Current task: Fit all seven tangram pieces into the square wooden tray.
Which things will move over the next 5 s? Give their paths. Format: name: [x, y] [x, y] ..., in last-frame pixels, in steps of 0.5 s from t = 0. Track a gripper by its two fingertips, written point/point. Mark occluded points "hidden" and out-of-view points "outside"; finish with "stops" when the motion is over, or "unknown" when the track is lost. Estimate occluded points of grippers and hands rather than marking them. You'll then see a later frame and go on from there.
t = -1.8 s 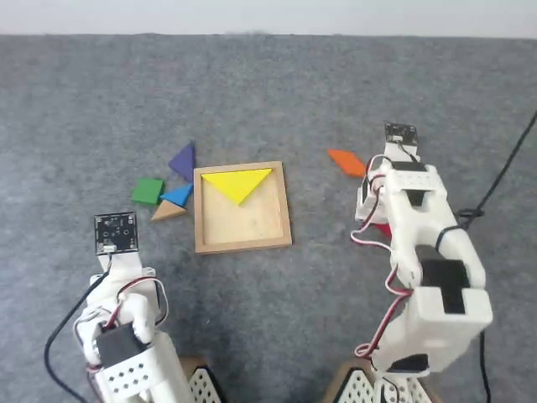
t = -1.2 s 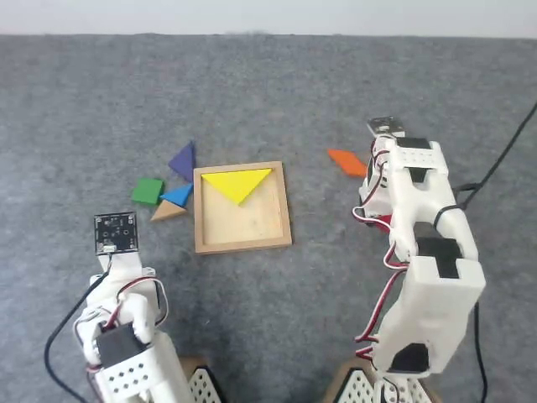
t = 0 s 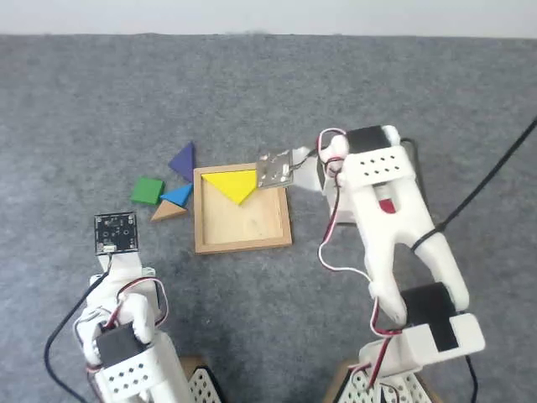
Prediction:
large red triangle: [385, 212] hidden hidden hidden [378, 238] [373, 249] [373, 249] [373, 249] [373, 249] [373, 249] [373, 244]
right gripper: [362, 200]/[357, 218] [372, 207]/[363, 223] [382, 213]/[370, 228] [378, 212]/[367, 227] [366, 227]/[356, 242] [372, 244]/[364, 257] [395, 254]/[385, 259] [403, 238]/[392, 240] [397, 231]/[385, 231] [394, 252]/[382, 254] [399, 258]/[387, 259]

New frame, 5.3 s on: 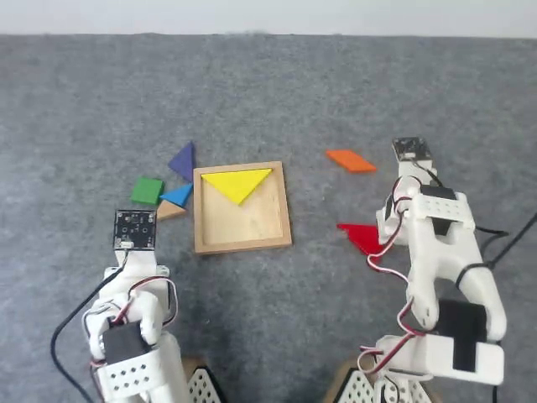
left gripper: [130, 235]/[139, 235] [127, 211]/[145, 210] [123, 187]/[150, 184] [120, 163]/[155, 159] [139, 178]/[176, 200] [151, 189]/[186, 225] [152, 194]/[180, 228] [156, 196]/[169, 236] [159, 199]/[164, 239] [160, 198]/[165, 234] [160, 197]/[165, 231]
right gripper: [404, 237]/[394, 238] [402, 232]/[392, 233] [399, 228]/[390, 229] stops

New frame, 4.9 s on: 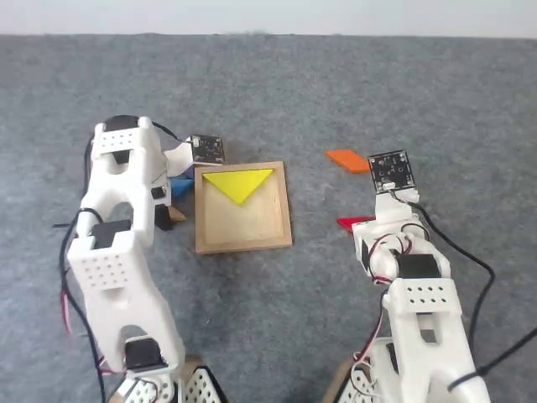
small tan triangle: [169, 215] [169, 215] [170, 217] [173, 217] [173, 217] [172, 217] [172, 217] [173, 217] [173, 219] [173, 223] [172, 233]
left gripper: [161, 197]/[166, 230] [154, 197]/[160, 233] [155, 197]/[160, 234] [167, 196]/[174, 229] [167, 196]/[173, 227] [164, 196]/[169, 226] [163, 197]/[168, 228] [163, 198]/[168, 226] [163, 201]/[167, 227] [161, 208]/[166, 232] [157, 218]/[165, 240]

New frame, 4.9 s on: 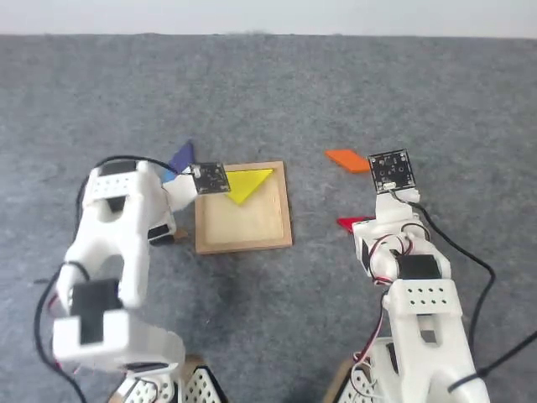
small tan triangle: [172, 233] hidden hidden hidden hidden [228, 227] [228, 227] [228, 227] [227, 225] [227, 225] hidden
left gripper: [159, 221]/[166, 243] [163, 213]/[171, 234] [211, 218]/[218, 238] [220, 221]/[225, 241] [220, 219]/[225, 242] [167, 192]/[187, 202] [138, 199]/[159, 204] [119, 217]/[136, 219] [105, 228]/[119, 227] [101, 231]/[114, 229] [101, 231]/[114, 229]
right gripper: [397, 226]/[388, 228] [397, 226]/[388, 228] [397, 226]/[388, 228] [397, 226]/[388, 228] [397, 226]/[388, 228] [383, 218]/[374, 221] [331, 218]/[322, 221] [270, 219]/[262, 224] [244, 219]/[237, 225] [238, 216]/[231, 222] [224, 226]/[217, 232]

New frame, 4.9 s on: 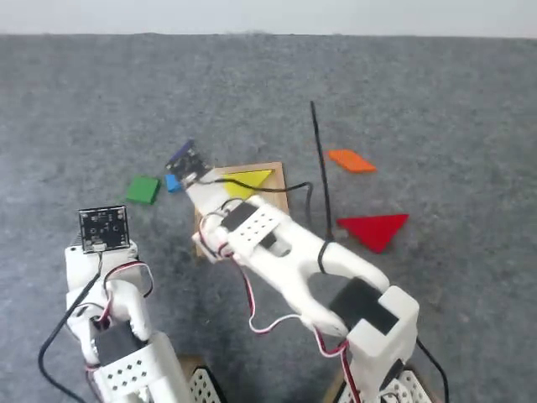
small tan triangle: hidden hidden hidden hidden [228, 243] [230, 244] [231, 244] [222, 246] stops
square wooden tray: [242, 210] [242, 211] [241, 212] [241, 213] [241, 213] [241, 213] [241, 213] [237, 217] stops
right gripper: [221, 229]/[214, 235] [235, 213]/[228, 219] [223, 228]/[216, 234] [217, 237]/[210, 243] [226, 228]/[219, 234] [229, 220]/[222, 226] [239, 222]/[232, 228] [234, 230]/[227, 236] [237, 224]/[230, 229] [259, 207]/[252, 211] [282, 190]/[273, 193]

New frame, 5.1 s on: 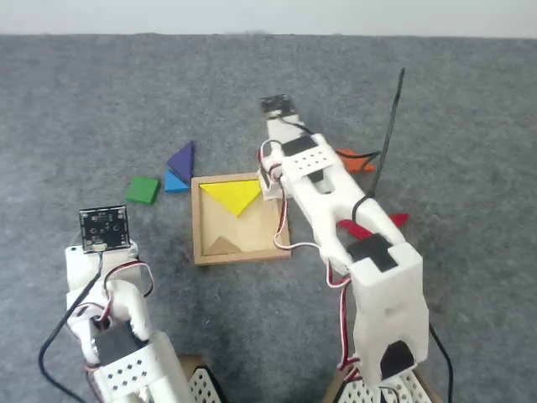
small tan triangle: [222, 247] [224, 234] [231, 233] stops
purple triangle: [185, 162] [185, 162] [185, 162] [185, 162] [185, 162] [185, 162] [180, 162] [171, 161] [171, 162] [174, 168] [175, 169]
square wooden tray: [239, 219] [246, 207] [254, 207] stops
large yellow triangle: [235, 194] [245, 183] [254, 182] stops
left gripper: [101, 231]/[114, 229] [101, 231]/[114, 229] [109, 192]/[123, 189] [132, 160]/[163, 162] [161, 157]/[196, 162] [162, 162]/[195, 166] [163, 158]/[190, 164] [159, 151]/[181, 155] [151, 153]/[175, 158] [158, 158]/[180, 164] [163, 159]/[181, 165]
right gripper: [286, 186]/[278, 190] [299, 180]/[290, 182] [322, 160]/[313, 163] [371, 158]/[361, 158] [364, 181]/[355, 182] [360, 184]/[351, 185] stops

